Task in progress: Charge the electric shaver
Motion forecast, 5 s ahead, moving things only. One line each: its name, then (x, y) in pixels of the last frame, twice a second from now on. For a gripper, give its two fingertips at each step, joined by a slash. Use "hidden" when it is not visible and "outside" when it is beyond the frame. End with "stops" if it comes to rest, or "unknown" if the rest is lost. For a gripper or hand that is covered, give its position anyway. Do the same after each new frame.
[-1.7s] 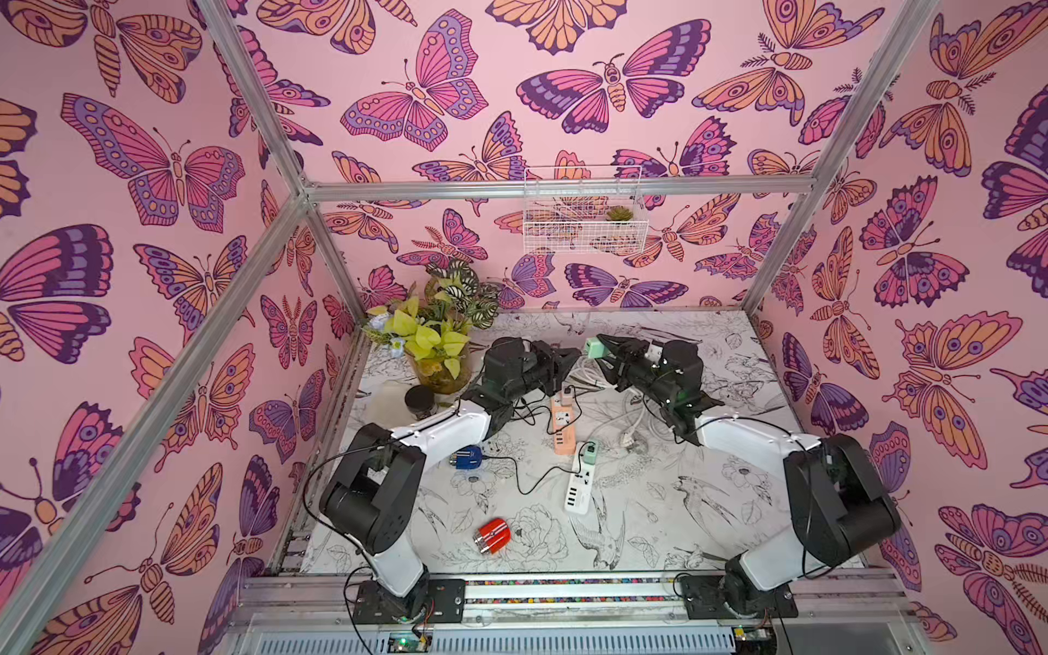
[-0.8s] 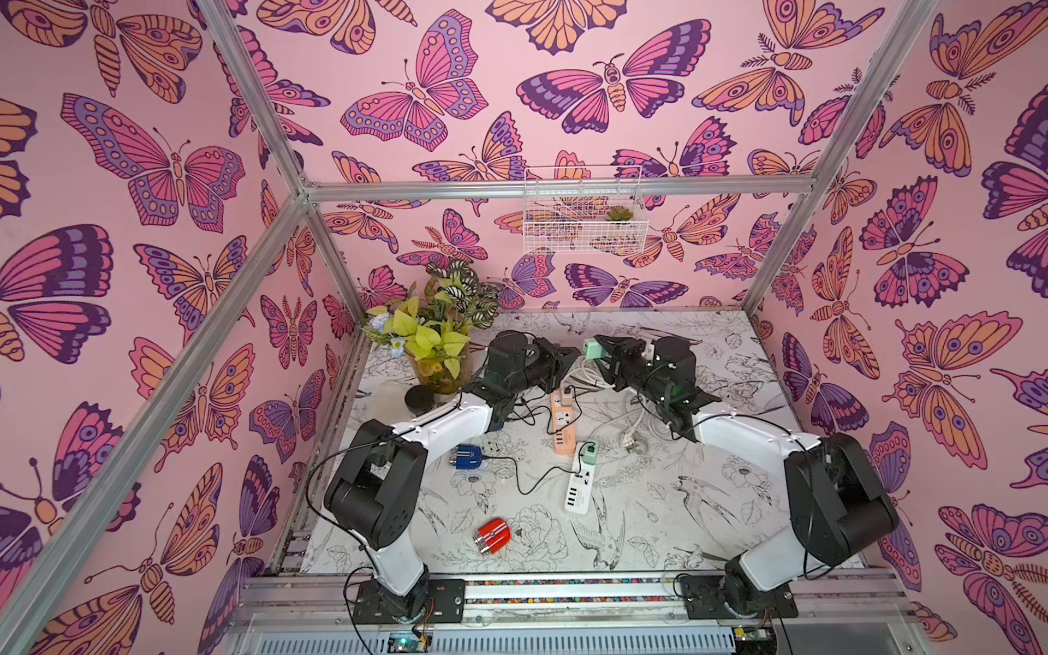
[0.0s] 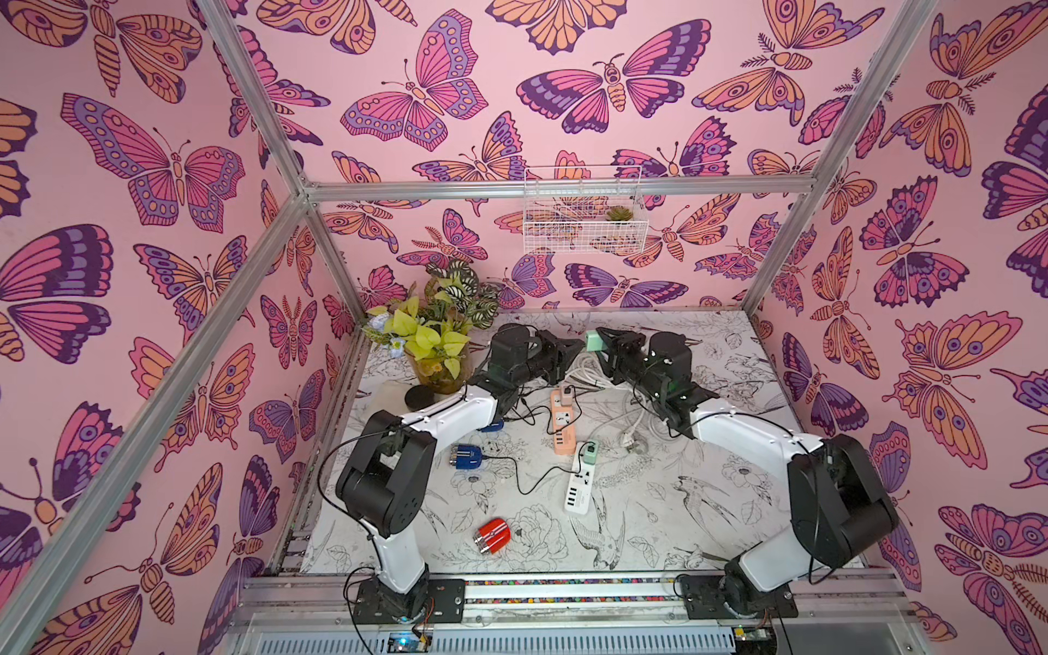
green USB charger plug: (594, 341) (598, 357) (601, 373) (599, 385) (599, 386) (592, 390) (585, 424) (587, 465) (585, 475) stops
black charging cable: (544, 411) (544, 418) (544, 425) (544, 431) (545, 433) (545, 439) (539, 468) (536, 501) (541, 512) stops
robot's left gripper: (584, 346)/(584, 343) (580, 364)/(585, 346) (562, 376)/(577, 361) (560, 387)/(583, 385) (577, 386)/(593, 386) (584, 384)/(592, 384) (570, 414)/(578, 413) (585, 470)/(596, 471) stops
robot's right gripper: (595, 330)/(593, 346) (593, 338)/(592, 354) (599, 365)/(599, 382) (593, 375)/(592, 394) (591, 376)/(589, 395) (590, 374)/(589, 397) (613, 387)/(626, 413) (626, 421)/(644, 437) (639, 438)/(658, 452) stops

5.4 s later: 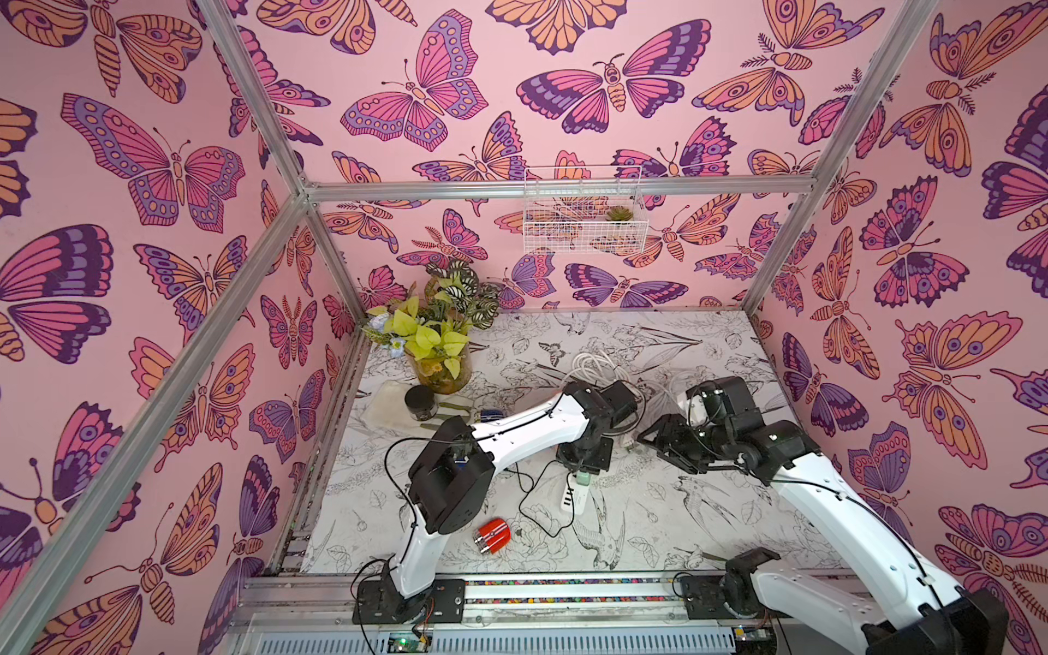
black charging cable: (547, 514) (549, 514) (549, 514) (549, 514) (549, 514) (549, 514) (552, 514) (555, 514) (570, 501) (582, 488) (585, 484)
robot's left gripper: (580, 469)/(591, 471) (581, 471)/(592, 473) (581, 472)/(592, 475) (580, 470)/(593, 474) (578, 463)/(604, 469) (545, 447)/(567, 448) (519, 502)/(539, 503) (528, 500)/(532, 500) (545, 466)/(546, 466) (555, 447)/(555, 447) (560, 448)/(560, 448)
robot's right gripper: (638, 438)/(656, 452) (639, 438)/(657, 453) (639, 439)/(657, 454) (638, 440)/(657, 456) (638, 438)/(658, 456) (640, 422)/(660, 436) (614, 421)/(635, 429) (616, 421)/(637, 429) (611, 418)/(630, 427) (567, 418)/(582, 431) (549, 424)/(558, 431)

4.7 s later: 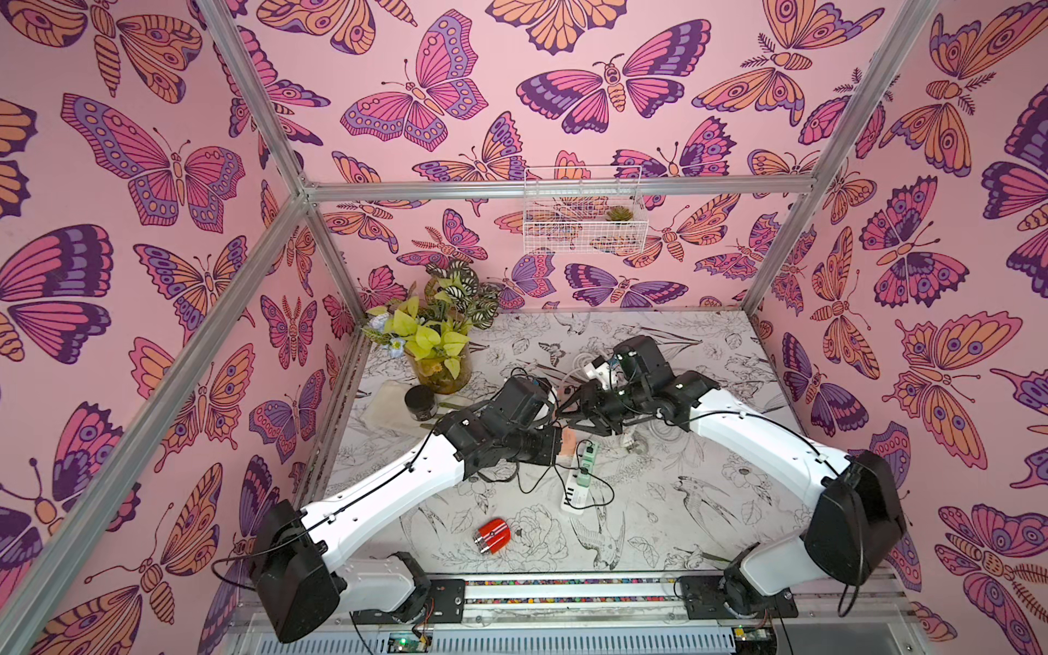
black charging cable: (585, 485) (585, 484) (582, 479) (577, 475) (574, 472) (573, 472) (559, 456) (554, 449) stops
robot's left gripper: (558, 447)/(559, 447) (560, 448)/(561, 448) (549, 436)/(568, 433) (532, 425)/(536, 402) (545, 407)/(544, 396) (542, 405)/(542, 403) (534, 351)/(534, 350) (540, 349)/(540, 347) (538, 350)/(538, 349) (540, 351)/(539, 350) (540, 362)/(540, 351)
robot's right gripper: (556, 414)/(568, 424) (553, 426)/(555, 428) (561, 421)/(562, 421) (562, 413)/(563, 414) (561, 411)/(562, 412) (563, 414)/(563, 414) (574, 369)/(579, 385) (547, 353)/(547, 370) (542, 356)/(542, 364) stops

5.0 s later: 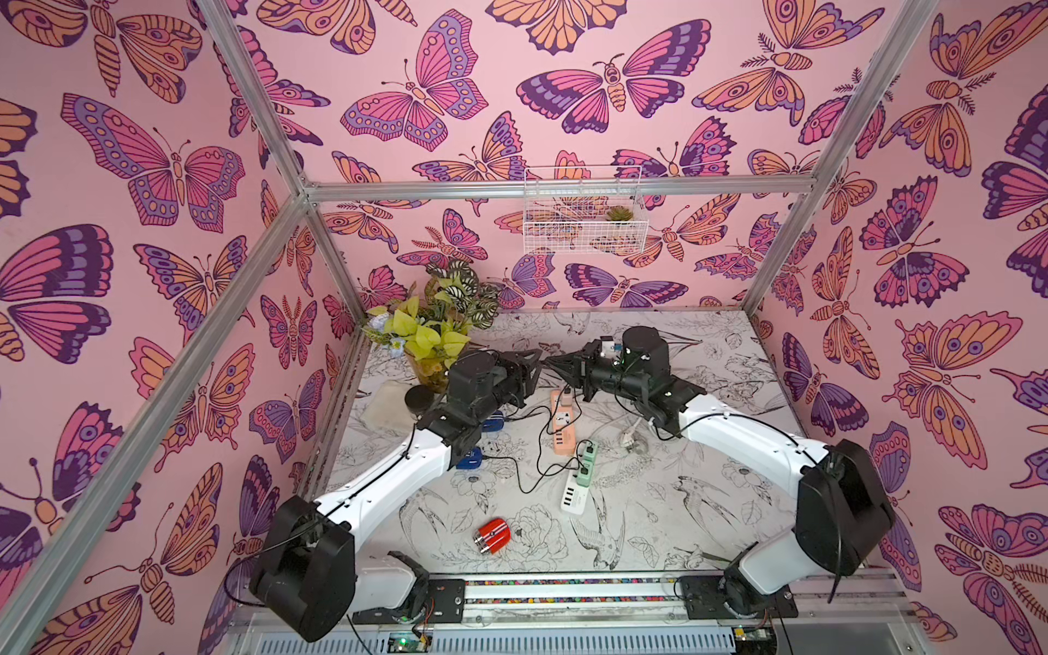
robot's left gripper: (540, 362)/(540, 351) (543, 367)/(543, 359) (545, 372)/(545, 359) (546, 367)/(546, 360) (547, 366)/(547, 357) (549, 365)/(549, 363) (549, 365)/(549, 364) (549, 365)/(549, 365) (526, 412)/(528, 390) (498, 526)/(507, 494) (504, 537)/(516, 503)
robot's right gripper: (546, 360)/(546, 361) (549, 361)/(549, 362) (550, 361)/(550, 362) (555, 370)/(555, 371) (553, 368)/(553, 369) (553, 367)/(553, 368) (551, 365)/(552, 372) (552, 368)/(552, 371) (559, 376)/(560, 378) (556, 391)/(557, 393) (556, 394)/(557, 396)

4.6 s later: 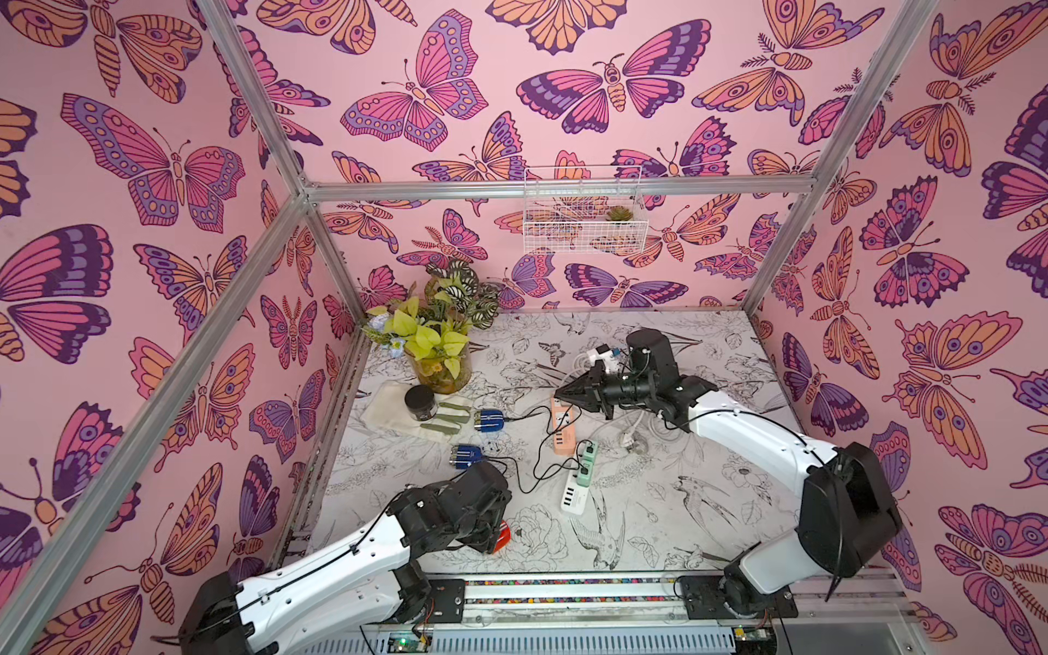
black charging cable: (549, 452) (549, 452) (549, 452) (549, 452) (549, 452) (549, 452) (549, 452) (548, 455) (548, 463) (547, 472) (547, 475)
red electric shaver: (491, 535) hidden hidden hidden (485, 509) (483, 511) (484, 510) (486, 495) (489, 469) (492, 443) (493, 432)
robot's left gripper: (497, 529)/(507, 496) (504, 539)/(516, 504) (504, 546)/(518, 509) (486, 530)/(495, 494) (478, 523)/(483, 491) (476, 533)/(481, 496) (479, 527)/(483, 501) (490, 485)/(491, 458) (488, 446)/(487, 419) stops
robot's right gripper: (556, 393)/(557, 395) (556, 394)/(557, 396) (556, 393)/(557, 395) (558, 395)/(558, 397) (558, 396)/(559, 398) (558, 397)/(559, 399) (560, 397)/(561, 399) (549, 403)/(550, 405) (525, 431)/(526, 432) (515, 432)/(516, 433) (512, 430)/(513, 431)

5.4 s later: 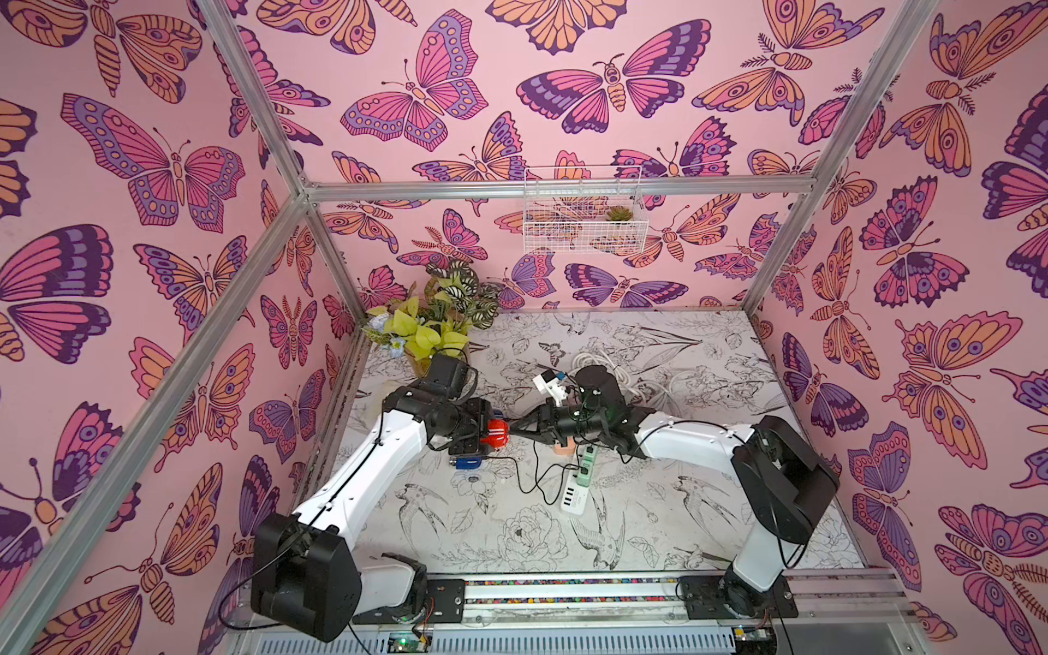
black charging cable: (547, 475) (547, 475) (547, 475) (547, 475) (547, 475) (547, 474) (547, 473) (547, 472) (547, 474) (553, 495) (562, 507)
red electric shaver: (491, 432) (491, 434) (491, 433) (492, 431) (494, 430) (495, 428) (495, 426) (495, 424) (499, 425) (492, 472) (494, 494)
robot's left gripper: (493, 449)/(494, 422) (494, 449)/(494, 423) (493, 448)/(494, 422) (494, 449)/(495, 423) (495, 447)/(496, 421) (495, 443)/(496, 417) (498, 439)/(497, 414) (499, 439)/(498, 413) (507, 438)/(507, 412) (488, 487)/(493, 460) (489, 514)/(496, 489)
robot's right gripper: (511, 430)/(512, 431) (511, 431)/(512, 432) (510, 429)/(511, 429) (512, 432)/(512, 432) (510, 428)/(511, 429) (510, 425)/(511, 425) (509, 421)/(510, 422) (509, 421)/(510, 422) (512, 427)/(526, 441) (551, 398)/(561, 416) (556, 411)/(567, 429)

